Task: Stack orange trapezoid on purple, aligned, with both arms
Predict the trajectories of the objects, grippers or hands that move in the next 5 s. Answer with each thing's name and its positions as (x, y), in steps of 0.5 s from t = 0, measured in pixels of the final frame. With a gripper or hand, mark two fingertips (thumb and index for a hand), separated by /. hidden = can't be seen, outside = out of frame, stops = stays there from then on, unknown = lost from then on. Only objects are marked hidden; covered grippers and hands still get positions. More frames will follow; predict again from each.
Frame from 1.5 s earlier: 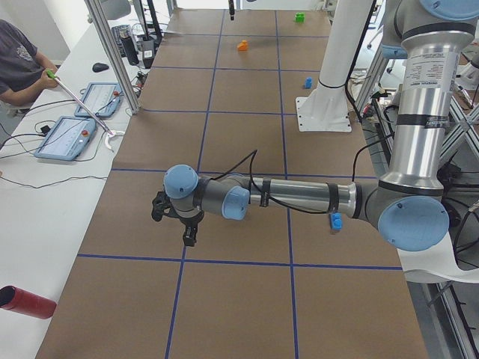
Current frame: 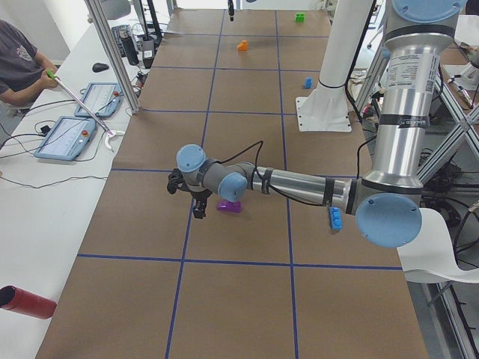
purple trapezoid block: (229, 206) (229, 206) (229, 206) (229, 206) (226, 197) (224, 175) (227, 140) (230, 106) (232, 107) (235, 109) (237, 110)
robot's left gripper: (203, 215)/(210, 195) (218, 202)/(222, 184) (227, 212)/(231, 194) (231, 214)/(234, 197) (233, 209)/(234, 202) (223, 177)/(224, 170) (232, 134)/(232, 128) (234, 110)/(234, 106) (237, 112)/(237, 107) (239, 113)/(240, 108) (241, 113)/(241, 108)

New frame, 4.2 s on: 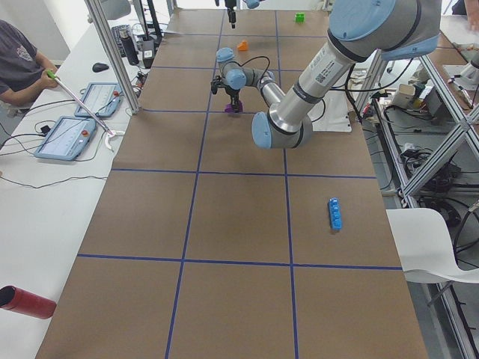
orange trapezoid block: (242, 46) (242, 46) (242, 46) (242, 46) (242, 46) (242, 46) (242, 46) (239, 50) (232, 59) (232, 70) (236, 84)
human hand on the right: (52, 70)/(58, 73) (52, 70)/(58, 73) (52, 70)/(58, 73) (52, 70)/(58, 73) (52, 70)/(58, 73) (52, 70)/(57, 73) (52, 70)/(57, 73) (56, 67)/(60, 68) (62, 61)/(67, 58) outside outside
robot's left gripper: (238, 112)/(238, 108) (240, 113)/(240, 109) (241, 113)/(242, 108) (233, 109)/(233, 98) (227, 106)/(227, 94) (226, 105)/(227, 93) (226, 105)/(227, 93) (225, 104)/(226, 92) (221, 116)/(223, 103) (212, 134)/(216, 121) (212, 141)/(216, 128)
robot's right gripper: (234, 30)/(232, 24) (234, 30)/(232, 25) (234, 30)/(232, 25) (235, 34)/(234, 28) (238, 44)/(238, 38) (241, 49)/(241, 43) (244, 50)/(243, 46) (243, 48)/(243, 45) (230, 56)/(230, 53) (233, 82)/(233, 80) (237, 95)/(238, 92)

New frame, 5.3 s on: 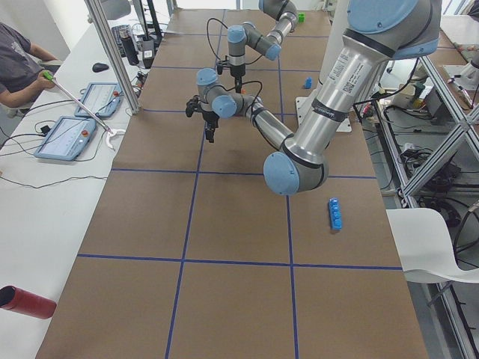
orange trapezoid block: (239, 91) hidden hidden hidden hidden hidden hidden hidden (241, 103) stops
robot's left gripper: (212, 142)/(216, 128) (212, 142)/(216, 128) (212, 141)/(217, 127) (212, 141)/(217, 127) (212, 141)/(217, 127) (212, 140)/(217, 126) (212, 140)/(217, 126) (208, 146)/(213, 132) (194, 175)/(203, 159) (181, 219)/(194, 199) (180, 243)/(192, 220)
robot's right gripper: (238, 99)/(239, 96) (239, 103)/(239, 100) (240, 104)/(240, 101) (240, 106)/(241, 102) (241, 106)/(241, 103) (241, 107)/(242, 104) (240, 108)/(240, 99) (230, 91)/(231, 83) (224, 58)/(224, 50) (229, 33)/(227, 26) (232, 24)/(232, 18)

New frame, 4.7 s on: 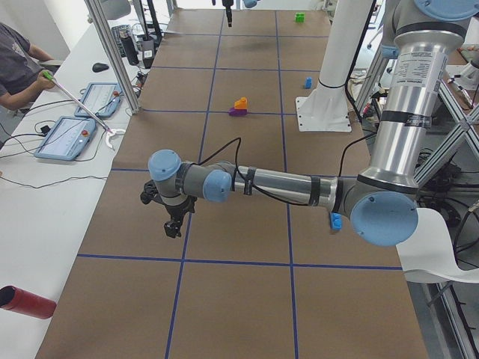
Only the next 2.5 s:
robot's left gripper: (179, 234)/(192, 213) (182, 248)/(194, 225) stops

